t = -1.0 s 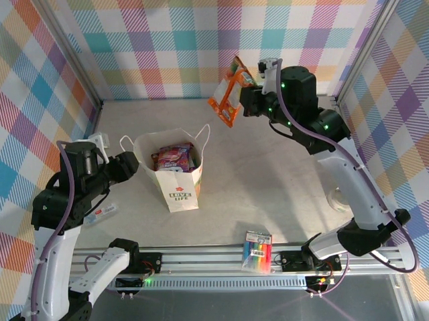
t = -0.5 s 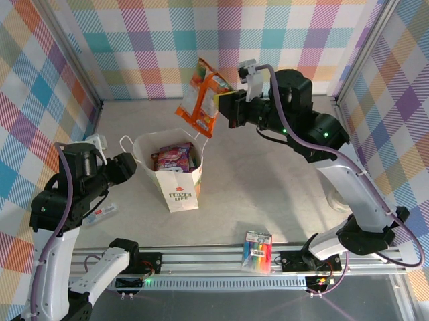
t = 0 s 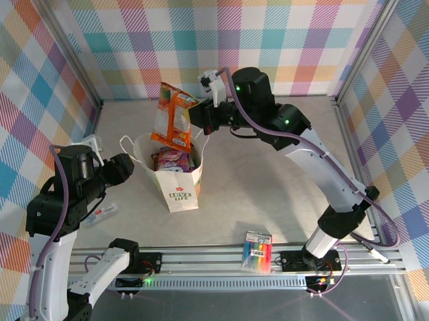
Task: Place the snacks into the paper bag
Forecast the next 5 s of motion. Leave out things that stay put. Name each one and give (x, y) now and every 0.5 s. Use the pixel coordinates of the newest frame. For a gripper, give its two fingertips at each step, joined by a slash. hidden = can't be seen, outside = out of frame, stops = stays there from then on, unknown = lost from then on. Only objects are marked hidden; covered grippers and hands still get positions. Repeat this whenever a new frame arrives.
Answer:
orange snack packet: (174, 118) (169, 126) (170, 133) (169, 139) (169, 146) (169, 151) (169, 156) (172, 158) (175, 156) (178, 157) (179, 157)
robot's left gripper: (113, 165)/(128, 159) (110, 167)/(126, 160) (110, 163)/(126, 155) (112, 156)/(126, 148) (118, 149)/(122, 146) (118, 152)/(119, 151) (119, 152)/(119, 151) (119, 152)/(119, 151) (119, 152)/(119, 151) (122, 154)/(127, 151) (124, 158)/(131, 154)
robot's right gripper: (186, 113)/(186, 113) (179, 120)/(179, 120) (181, 129)/(181, 129) (176, 133)/(176, 133) (176, 138)/(176, 138) (175, 145)/(175, 145) (175, 152)/(175, 152) (180, 153)/(180, 152) (189, 149)/(190, 147) (190, 151)/(197, 142) (188, 151)/(199, 138)

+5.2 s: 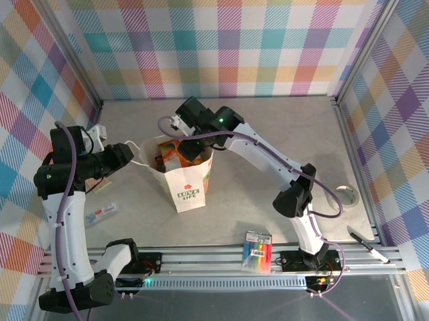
robot's left gripper: (124, 158)/(131, 153) (122, 150)/(133, 143) (103, 138)/(115, 128) (100, 155)/(111, 145) (104, 165)/(117, 156) (115, 158)/(137, 148) (127, 157)/(149, 152) (132, 159)/(154, 156) stops
robot's right gripper: (188, 150)/(200, 137) (186, 136)/(201, 122) (215, 119)/(233, 106) (261, 117)/(280, 115) (285, 134)/(302, 138) (288, 148)/(307, 154) (289, 155)/(309, 158) (290, 152)/(310, 154) (282, 153)/(303, 153) stops

